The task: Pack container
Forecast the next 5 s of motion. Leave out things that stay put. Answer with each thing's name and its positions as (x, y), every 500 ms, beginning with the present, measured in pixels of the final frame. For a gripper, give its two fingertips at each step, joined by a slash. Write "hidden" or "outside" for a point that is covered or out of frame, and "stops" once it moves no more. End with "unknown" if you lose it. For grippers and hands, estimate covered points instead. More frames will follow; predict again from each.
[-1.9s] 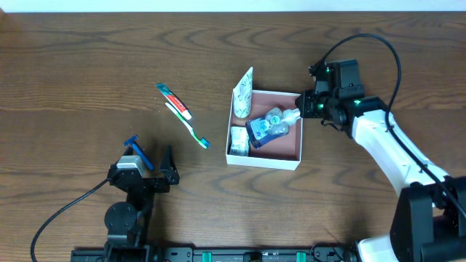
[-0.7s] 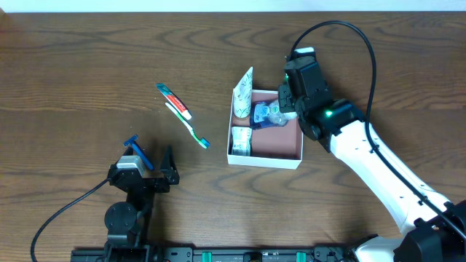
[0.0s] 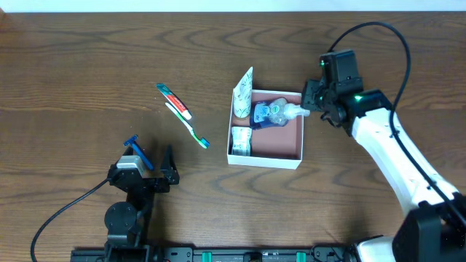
clear pump bottle with blue label: (275, 113) (275, 113) (275, 114) (275, 117) (276, 118) (278, 115) (277, 112) (271, 113) (266, 113) (263, 110) (260, 107)
robot's right gripper: (305, 93)/(321, 95) (299, 102)/(313, 104) (299, 105)/(311, 108) (303, 104)/(307, 105) (304, 95)/(307, 96) (298, 87)/(301, 88) (287, 87)/(289, 87) (283, 84)/(285, 84) (269, 85)/(279, 85) (265, 85)/(282, 85) (255, 82)/(279, 81)

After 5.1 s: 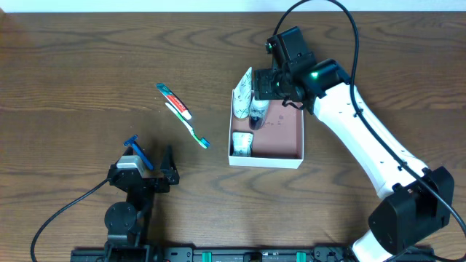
green and white toothbrush: (188, 126) (188, 126) (188, 126) (188, 126) (188, 126) (188, 126) (188, 126) (187, 127) (185, 129) (190, 129) (236, 116)
robot's left gripper: (133, 147)/(171, 150) (133, 147)/(171, 150) (132, 147)/(170, 149) (129, 141)/(169, 141) (162, 125)/(195, 122) (166, 120)/(197, 115) (167, 123)/(200, 116) (173, 140)/(203, 129) (182, 147)/(189, 145) (185, 145)/(186, 145) (189, 124)/(190, 123)
robot's right gripper: (257, 86)/(281, 85) (301, 64)/(342, 71) (379, 64)/(418, 86) (378, 69)/(417, 91) stops

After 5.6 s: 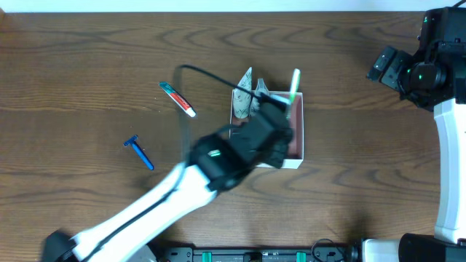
green and white toothbrush: (290, 102) (299, 111) (288, 125) (280, 133) stops
blue razor: (140, 151) (140, 151) (140, 151) (140, 151) (140, 151) (140, 151) (140, 151) (140, 151) (141, 151) (171, 125) (221, 82)
robot's left gripper: (285, 140)/(286, 141) (296, 142)/(296, 143) (294, 141)/(299, 143) (280, 143)/(287, 146) (150, 105)/(171, 99) (121, 150)/(137, 138) (136, 160)/(151, 149) (142, 161)/(155, 152) (149, 160)/(149, 160) (156, 141)/(157, 141) (234, 113)/(235, 113)

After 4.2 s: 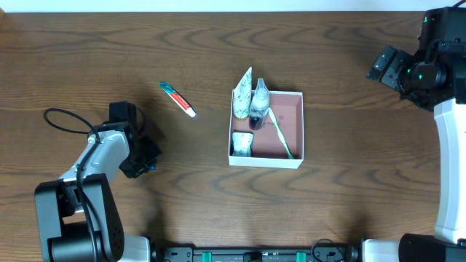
blue razor: (141, 151) (191, 108) (258, 92) (276, 100) hidden hidden (276, 121) stops
robot's left gripper: (149, 160)/(150, 160) (174, 111)/(175, 111) (266, 123)/(267, 123) (281, 123)/(283, 123) (284, 134)/(292, 136) (280, 134)/(292, 138) (219, 98)/(240, 102) (139, 72)/(157, 68) (175, 94)/(190, 91) (179, 103)/(192, 99) (178, 106)/(191, 102)

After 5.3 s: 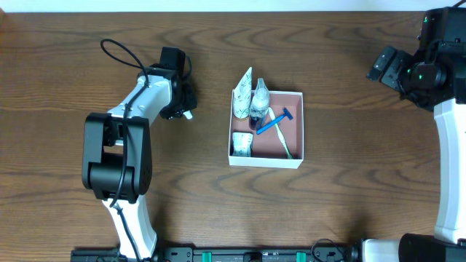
small red and teal toothpaste tube: (177, 99) (178, 99) (177, 103) (176, 105) (176, 105) (176, 105) (175, 106) (175, 106) (175, 106) (175, 107) (195, 70)
robot's left gripper: (177, 107)/(190, 102) (179, 106)/(186, 103) (174, 85)/(181, 83) (171, 80)/(178, 78) (175, 103)/(182, 101) (173, 107)/(180, 105) (173, 106)/(180, 104) (173, 110)/(180, 108) (176, 110)/(178, 109) (175, 115)/(177, 115) (196, 68)/(199, 68)

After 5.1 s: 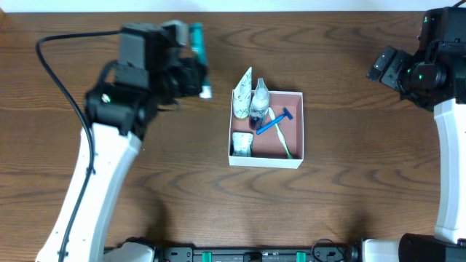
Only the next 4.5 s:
blue razor: (276, 121) hidden hidden hidden hidden (286, 114) stops
small red and teal toothpaste tube: (200, 60) (270, 94) (293, 116) (286, 130) stops
robot's left gripper: (215, 70)/(217, 70) (303, 111)/(306, 112) (295, 128)/(297, 129) (286, 128)/(301, 132) (265, 115)/(291, 125) (238, 119)/(268, 133) (210, 142)/(250, 166) (191, 154)/(228, 172) (135, 140)/(173, 140) (128, 146)/(165, 145)

